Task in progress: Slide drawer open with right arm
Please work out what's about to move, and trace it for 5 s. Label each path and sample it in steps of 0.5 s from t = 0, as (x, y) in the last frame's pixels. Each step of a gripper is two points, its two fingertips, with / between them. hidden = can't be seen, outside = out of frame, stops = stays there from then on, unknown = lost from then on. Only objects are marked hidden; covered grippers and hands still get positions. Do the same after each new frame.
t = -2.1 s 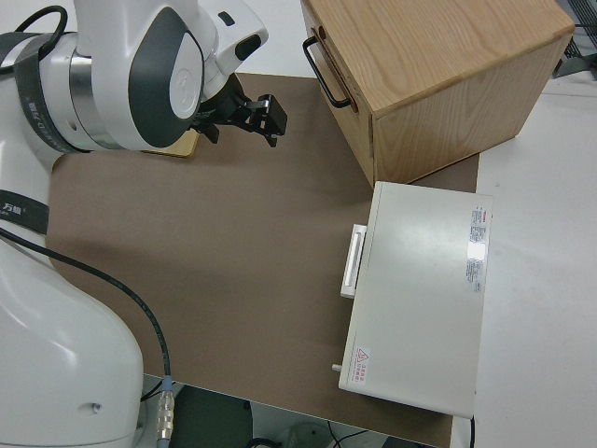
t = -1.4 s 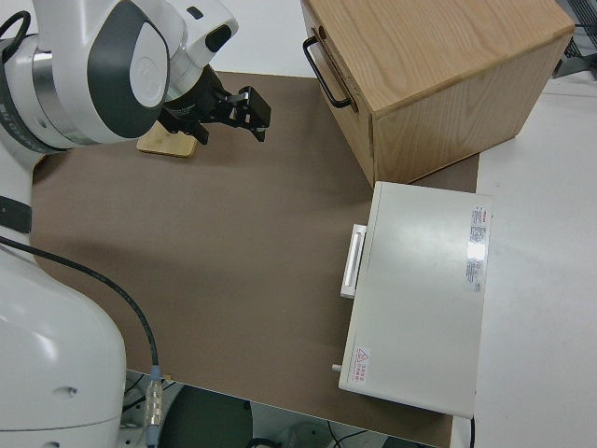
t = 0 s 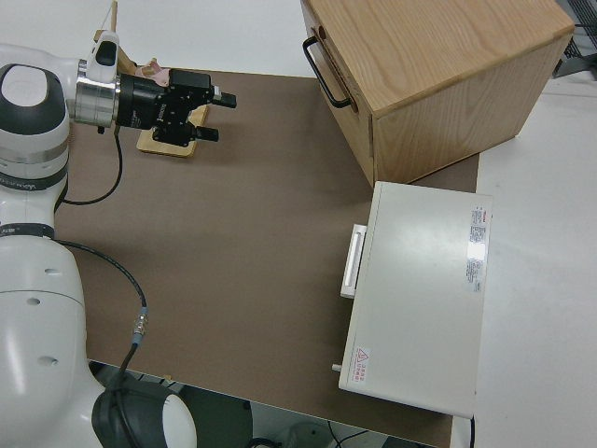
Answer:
black two-finger gripper: (235, 101)/(218, 135) (235, 97)/(227, 132) (235, 93)/(236, 128) (236, 89)/(246, 125) (257, 86)/(264, 120) (277, 82)/(282, 115) (295, 78)/(299, 109) (313, 73)/(315, 104) (320, 74)/(322, 99) (325, 78)/(326, 95) (330, 81)/(331, 90)

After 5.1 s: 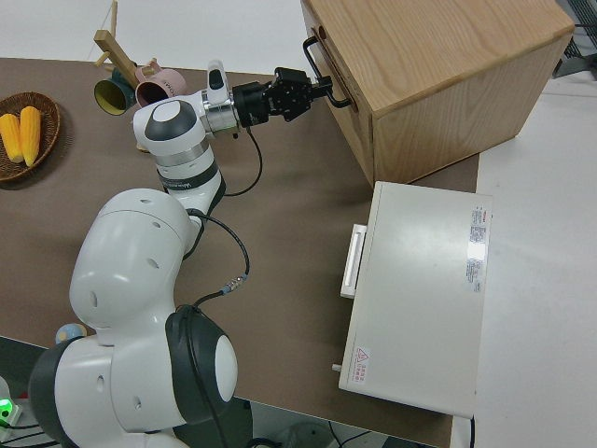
wooden drawer with black handle: (403, 54) (396, 57) (389, 60) (370, 69) (349, 78) (330, 87) (312, 95) (296, 103) (285, 107) stops
green tissue pack: hidden hidden hidden hidden hidden (311, 108) (293, 117) (276, 124) (265, 130) stops
black two-finger gripper: (330, 81)/(331, 90) (322, 85)/(323, 93) (314, 88)/(315, 96) (294, 97)/(295, 105) (272, 107)/(273, 114) (251, 116)/(252, 124) (233, 125)/(234, 132) (216, 133)/(217, 140) (204, 138)/(205, 146) (200, 139)/(200, 148) (195, 139)/(196, 151)

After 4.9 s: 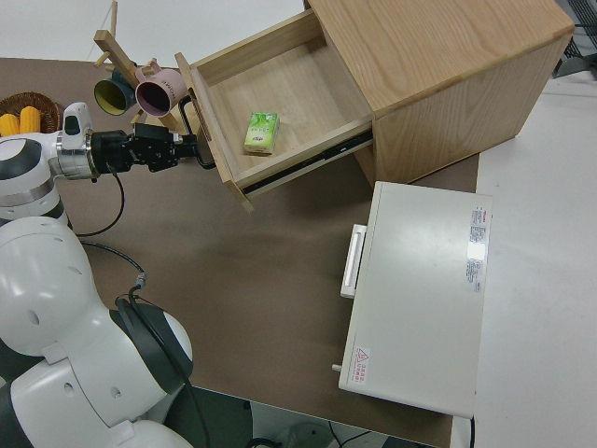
black two-finger gripper: (196, 140)/(197, 150) (186, 136)/(190, 153) (175, 132)/(183, 156) (169, 134)/(164, 155) (163, 137)/(145, 154) (181, 136)/(145, 149) (211, 144)/(165, 150) (245, 154)/(189, 153) (264, 161)/(204, 159) (272, 164)/(211, 164) (272, 164)/(210, 164)

